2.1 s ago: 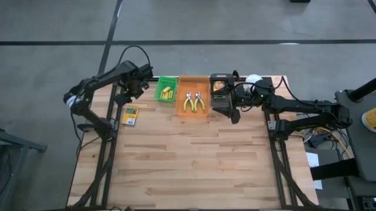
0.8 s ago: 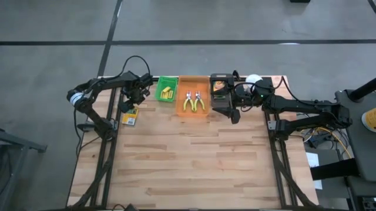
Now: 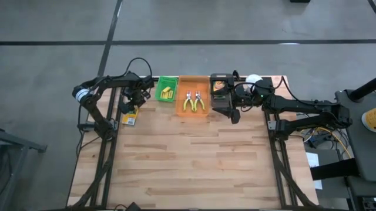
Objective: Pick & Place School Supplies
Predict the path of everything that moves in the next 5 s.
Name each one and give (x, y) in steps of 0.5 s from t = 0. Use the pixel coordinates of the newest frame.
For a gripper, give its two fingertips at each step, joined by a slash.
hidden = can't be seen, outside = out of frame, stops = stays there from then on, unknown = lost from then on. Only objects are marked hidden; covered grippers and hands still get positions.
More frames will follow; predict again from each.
yellow crayon box: (130, 116) (130, 116) (131, 113) (132, 110) (136, 101) (141, 90) (151, 82) (172, 79) (192, 76) (205, 76) (209, 78)
robot's left gripper: (133, 109)/(138, 106) (134, 109)/(137, 108) (135, 108)/(135, 108) (138, 105)/(138, 105) (140, 99)/(140, 99) (141, 87)/(141, 87) (150, 75)/(150, 75) (171, 68)/(172, 68) (192, 72)/(192, 72) (202, 77)/(202, 77) (205, 79)/(205, 79)

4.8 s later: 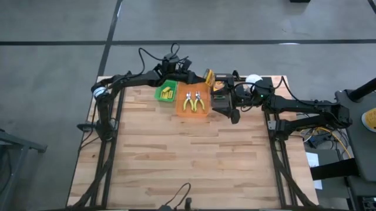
robot's right gripper: (213, 108)/(211, 94) (213, 108)/(211, 94) (213, 108)/(211, 94) (213, 108)/(211, 94) (213, 108)/(211, 94) (213, 108)/(211, 94) (213, 108)/(211, 94) (213, 108)/(211, 94) (213, 108)/(211, 94) (213, 108)/(211, 94) (211, 98)/(215, 86)

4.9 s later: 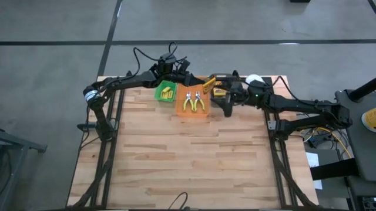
yellow crayon box: (210, 84) (209, 89) (209, 94) (209, 96) stops
robot's left gripper: (204, 81)/(204, 81) (204, 81)/(204, 81) (202, 89)/(202, 89) stops
robot's right gripper: (210, 99)/(214, 87) (215, 92)/(220, 80) (220, 96)/(222, 84) (220, 96)/(221, 89) (218, 97)/(219, 89) (211, 98)/(211, 90) (210, 98)/(209, 93) (210, 97)/(210, 96) stops

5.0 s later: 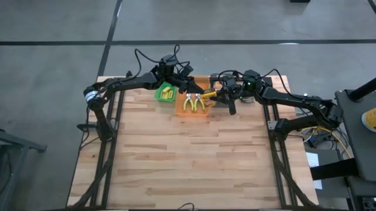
yellow crayon box: (209, 97) (209, 97) (209, 97) (209, 97) (209, 96) (212, 91) (215, 86) (220, 82) (221, 79) stops
robot's left gripper: (203, 90)/(203, 91) (204, 90)/(203, 91) (204, 90)/(203, 91) (204, 90)/(203, 91) (203, 85)/(202, 86) (203, 72)/(199, 75) (197, 56)/(193, 62) stops
robot's right gripper: (210, 98)/(210, 97) (210, 98)/(210, 97) (210, 98)/(210, 97) (210, 98)/(210, 97) (210, 96)/(210, 95) (210, 95)/(210, 94) (213, 86)/(214, 86) (222, 80)/(222, 80) (223, 79)/(224, 79) (227, 73)/(227, 73) (223, 73)/(224, 73)

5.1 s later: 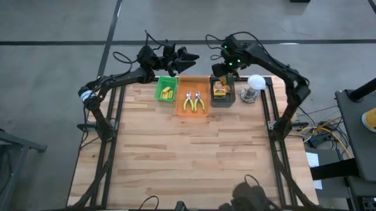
yellow crayon box: (222, 77) (220, 84) (220, 86) (221, 88) stops
robot's left gripper: (197, 55)/(193, 60) (197, 55)/(194, 60) (197, 55)/(194, 60) (197, 55)/(194, 60) (197, 55)/(194, 60) (197, 54)/(194, 60) (197, 54)/(194, 60) (196, 58)/(192, 65) (186, 56)/(181, 63) (184, 63)/(177, 69) (174, 69)/(167, 77)
robot's right gripper: (221, 74)/(222, 73) (217, 81)/(218, 80) (216, 85)/(217, 85) (218, 85)/(219, 85) (217, 87)/(220, 86) (217, 85)/(221, 84) (217, 79)/(222, 77) (216, 66)/(220, 64) (220, 53)/(223, 50) (222, 80)/(223, 75) (210, 104)/(209, 100)

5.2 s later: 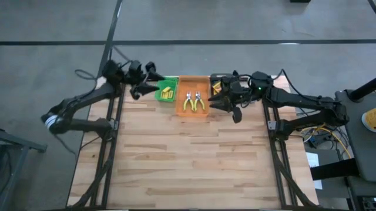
robot's left gripper: (165, 75)/(159, 84) (152, 94)/(149, 103) (151, 104)/(149, 112) (149, 106)/(147, 114) (147, 111)/(145, 118) (144, 113)/(142, 121) (143, 115)/(140, 122) (142, 114)/(140, 122) (141, 113)/(138, 122) (144, 113)/(141, 121) (145, 113)/(142, 121)
robot's right gripper: (210, 105)/(209, 101) (215, 107)/(214, 102) (219, 113)/(218, 108) (226, 115)/(225, 111) (232, 115)/(231, 110) (240, 115)/(239, 111) (244, 116)/(243, 112) (243, 117)/(241, 113) stops

